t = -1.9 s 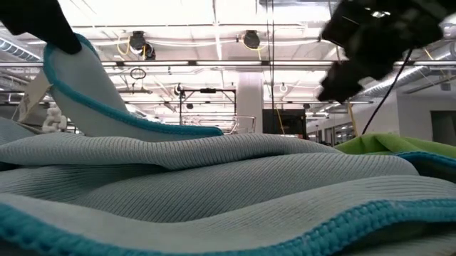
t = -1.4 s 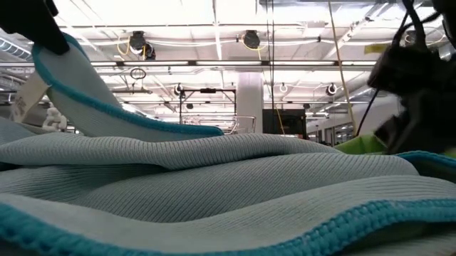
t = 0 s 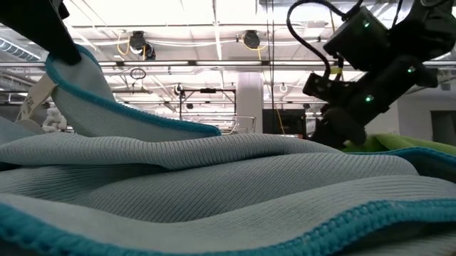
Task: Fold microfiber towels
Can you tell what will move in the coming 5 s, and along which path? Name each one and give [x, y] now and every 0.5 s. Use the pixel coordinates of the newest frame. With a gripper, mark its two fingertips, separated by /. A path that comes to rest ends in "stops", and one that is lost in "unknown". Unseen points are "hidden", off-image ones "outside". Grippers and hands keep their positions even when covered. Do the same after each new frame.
light blue microfiber towel with tag: [194, 140] [194, 140] [194, 140] [194, 140] [194, 140] [194, 139] [194, 139] [194, 139] [194, 139] [195, 139] [207, 141]
robot's left gripper: [79, 63]/[79, 62] [79, 63]/[78, 62] [78, 62]/[77, 61] [67, 58]/[67, 57] [83, 56]/[82, 55] [85, 55]/[85, 54] [83, 52]/[83, 51] [84, 50]/[84, 49] [86, 45]/[85, 45] [79, 56]/[78, 56] [89, 72]/[89, 72]
robot's right gripper: [296, 163]/[296, 162] [260, 104]/[261, 106] [180, 84]/[181, 84] [173, 131]/[172, 128] [168, 143]/[164, 135] [174, 161]/[168, 153] [178, 164]/[173, 156] [176, 159]/[171, 151] [176, 174]/[171, 167] [172, 160]/[172, 160] [226, 121]/[226, 121]

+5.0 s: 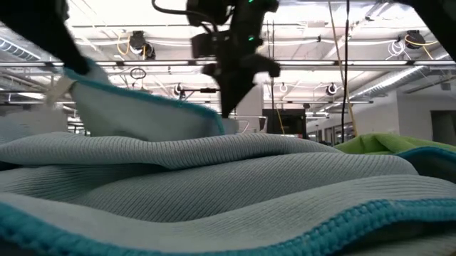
light blue microfiber towel with tag: [207, 141] [217, 145] [219, 146] [220, 147] [221, 148] [221, 148] [229, 150] [269, 151] [292, 151] [274, 156] [274, 156]
robot's left gripper: [89, 72]/[89, 72] [126, 74]/[126, 73] [133, 95]/[133, 94] [132, 99]/[132, 98] [132, 99]/[132, 98] [132, 99]/[132, 98] [128, 115]/[128, 114] [162, 100]/[162, 100] [162, 108]/[162, 108] [159, 105]/[159, 105] [158, 105]/[158, 105]
robot's right gripper: [226, 121]/[226, 121] [276, 161]/[276, 161] [300, 147]/[291, 143] [304, 160]/[290, 154] [306, 168]/[295, 162] [305, 177]/[300, 174] [305, 161]/[304, 160] [305, 141]/[304, 140] [307, 156]/[305, 154] [314, 160]/[308, 156] [317, 164]/[317, 163]

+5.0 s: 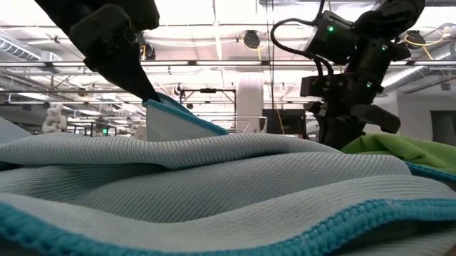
light blue microfiber towel with tag: [274, 156] [276, 155] [276, 154] [274, 156] [273, 158] [273, 158] [273, 158] [272, 156] [267, 147] [257, 136] [230, 124]
robot's left gripper: [158, 105]/[158, 105] [159, 105]/[159, 104] [162, 100]/[162, 100] [161, 99]/[161, 99] [154, 117]/[154, 117] [155, 116]/[155, 116] [155, 116]/[155, 116] [155, 116]/[155, 116] [157, 113]/[157, 113] [164, 65]/[164, 65] [169, 58]/[169, 58]
robot's right gripper: [317, 164]/[317, 163] [315, 138]/[314, 138] [319, 146]/[315, 144] [308, 141]/[304, 139] [324, 151]/[318, 148] [328, 152]/[321, 149] [315, 147]/[308, 143] [306, 146]/[300, 142] [297, 139]/[297, 138] [301, 84]/[301, 84] [295, 71]/[295, 71]

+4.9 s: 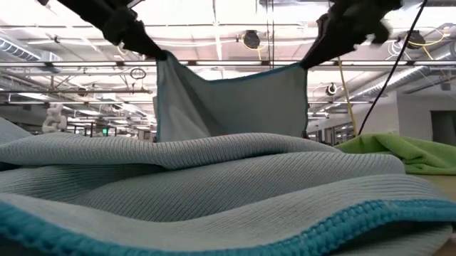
light blue microfiber towel with tag: [232, 124] [225, 121] [213, 111] [219, 114] [226, 118] [232, 122] [238, 133] [243, 144] [254, 158] [264, 168] [264, 168]
robot's left gripper: [167, 59]/[167, 59] [166, 38]/[166, 38] [145, 12]/[145, 11] [170, 35]/[170, 35] [166, 18]/[166, 17] [178, 29]/[177, 28] [182, 52]/[181, 50] [185, 58]/[185, 57] [184, 89]/[184, 84] [195, 97]/[195, 93] [210, 128]/[212, 126]
robot's right gripper: [300, 72]/[300, 72] [294, 82]/[294, 82] [294, 93]/[294, 93] [311, 76]/[311, 76] [317, 97]/[317, 97] [329, 120]/[329, 120] [336, 130]/[336, 130] [346, 145]/[345, 144] [350, 137]/[345, 138] [336, 156]/[334, 156] [334, 196]/[334, 196]

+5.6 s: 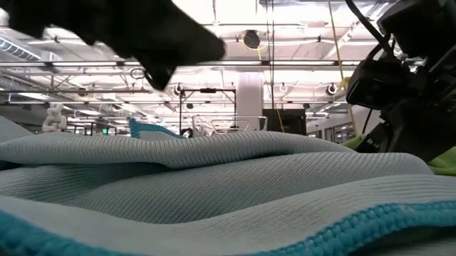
light blue microfiber towel with tag: [264, 168] [270, 168] [276, 167] [282, 168] [287, 169] [287, 169] [288, 169] [290, 162] [293, 148] [287, 150] [289, 154]
light blue ribbed microfiber towel: [215, 196] [160, 182] [104, 168] [74, 160] [63, 158] stops
robot's left gripper: [224, 57]/[223, 50] [105, 225]/[91, 224] [30, 206]/[21, 208] [77, 150]/[79, 153] [155, 85]/[156, 83] [190, 141]/[181, 142] [199, 171]/[197, 187] [223, 102]/[223, 102] [220, 67]/[220, 67] [200, 62]/[200, 62] [193, 72]/[193, 72]
robot's right gripper: [387, 201]/[387, 202] [381, 200]/[380, 200] [390, 208]/[389, 208] [434, 226]/[434, 226] [422, 185]/[422, 186] [383, 110]/[383, 111] [376, 112]/[375, 113] [390, 108]/[389, 108] [357, 140]/[357, 140] [367, 216]/[366, 216] [386, 143]/[385, 144]

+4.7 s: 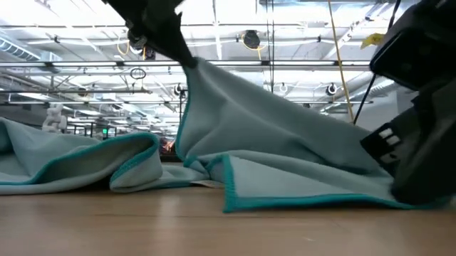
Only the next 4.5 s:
robot's left gripper: [194, 68]/[195, 68] [195, 65]/[196, 65] [190, 54]/[190, 54] [194, 60]/[194, 59] [194, 60]/[194, 59] [194, 60]/[194, 59] [194, 60]/[194, 59] stops
robot's right gripper: [395, 212]/[394, 212] [354, 117]/[354, 117] [378, 135]/[371, 134] [368, 158]/[360, 155] [361, 156]/[355, 156] [371, 170]/[367, 169] [376, 170]/[376, 170] [364, 129]/[363, 129] [375, 162]/[365, 161] [375, 176]/[366, 173]

